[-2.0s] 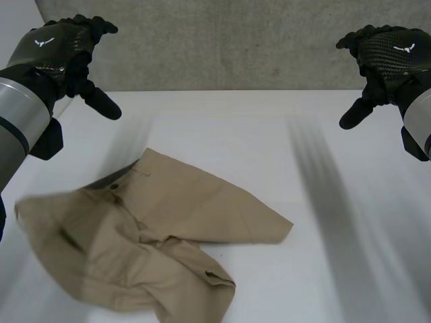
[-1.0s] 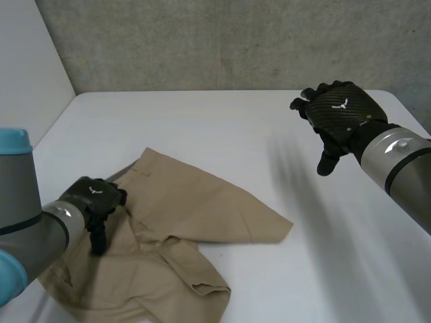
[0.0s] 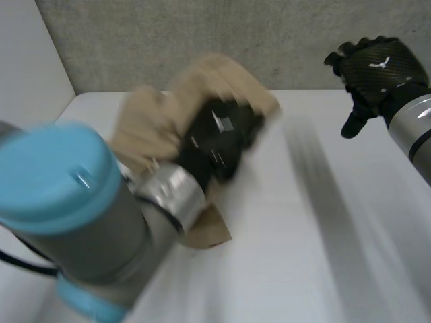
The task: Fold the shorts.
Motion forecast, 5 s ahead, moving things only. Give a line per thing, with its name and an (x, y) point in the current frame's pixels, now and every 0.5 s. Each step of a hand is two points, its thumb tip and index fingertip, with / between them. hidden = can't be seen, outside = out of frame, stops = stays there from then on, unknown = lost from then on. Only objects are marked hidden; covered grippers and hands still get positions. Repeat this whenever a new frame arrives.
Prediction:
khaki shorts: (189, 145) (248, 208) (248, 208) (239, 122) (227, 116) (243, 203) (233, 192) (233, 192) (234, 190) (234, 182) (233, 170)
left robot hand: (226, 176)/(257, 128) (192, 196)/(226, 125) (199, 217)/(222, 165) (151, 91)/(155, 64) outside (175, 164)/(178, 138) (170, 168)/(178, 112) (150, 254)/(165, 204) (143, 272)/(157, 227) (138, 244)/(149, 209) (133, 196)/(139, 176)
right robot hand: (346, 135)/(327, 62) (348, 140)/(327, 70) (317, 223)/(292, 172) (367, 90)/(362, 61) outside (322, 125)/(307, 99) (308, 141)/(291, 89) (316, 236)/(294, 193) (316, 237)/(300, 210) (321, 219)/(310, 199) (332, 203)/(322, 184)

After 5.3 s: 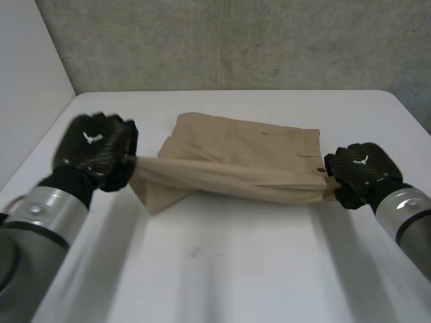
khaki shorts: (232, 163) (240, 199) (248, 209) (254, 199) (260, 189) (287, 195) (258, 193) (244, 200) (244, 210) stops
left robot hand: (130, 166)/(133, 155) (126, 169)/(128, 155) (155, 169)/(161, 147) (165, 177)/(175, 134) (175, 185)/(188, 122) (176, 204)/(188, 138) (171, 200)/(182, 132) (196, 179)/(209, 111) (211, 216)/(218, 154) (168, 134)/(170, 53) (121, 127)/(123, 43)
right robot hand: (338, 193)/(330, 174) (368, 206)/(348, 182) (357, 201)/(340, 174) (352, 207)/(338, 170) (350, 211)/(338, 167) (390, 196)/(385, 181) (265, 222)/(247, 205) (251, 196)/(232, 149) (279, 206)/(261, 152) (312, 120)/(306, 45) (357, 121)/(351, 42)

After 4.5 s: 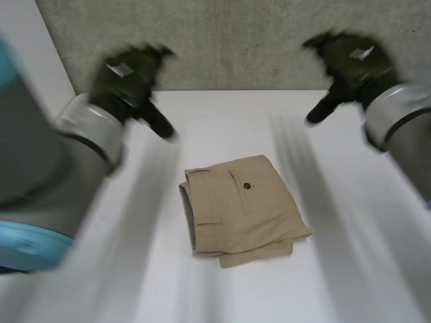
khaki shorts: (242, 211) (242, 211) (275, 163) (268, 149) (252, 143) (239, 138) (239, 137) (240, 129) (173, 164) (172, 236) (202, 262)
left robot hand: (170, 135)/(172, 53) (121, 127)/(123, 43) (122, 122)/(123, 36) (130, 126)/(132, 42) (139, 131)/(142, 52) (158, 143)/(167, 73) (204, 169)/(232, 130) (204, 136)/(217, 115) (204, 62)/(216, 41) (220, 108)/(236, 76) (176, 207)/(189, 165)
right robot hand: (310, 120)/(304, 45) (357, 121)/(352, 42) (356, 122)/(350, 42) (350, 127)/(341, 49) (343, 133)/(330, 58) (336, 142)/(319, 69) (330, 155)/(310, 86) (330, 158)/(309, 91) (343, 139)/(326, 64) (352, 133)/(336, 58) (337, 207)/(288, 155)
human hand: outside (260, 166)/(254, 161) (293, 111)/(284, 106) outside outside outside outside outside outside outside outside

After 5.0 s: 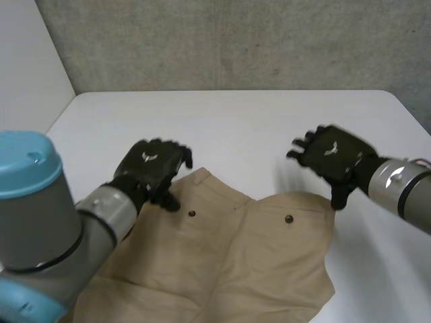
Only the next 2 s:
khaki shorts: (202, 262) (200, 261) (200, 261) (206, 220) (208, 200)
left robot hand: (176, 207)/(189, 165) (137, 237)/(147, 187) (124, 242)/(130, 210) (163, 144)/(167, 130) (188, 118)/(197, 78)
right robot hand: (337, 207)/(288, 155) (318, 209)/(288, 185) (311, 213)/(288, 200) (305, 207)/(285, 187) (292, 204)/(280, 178)

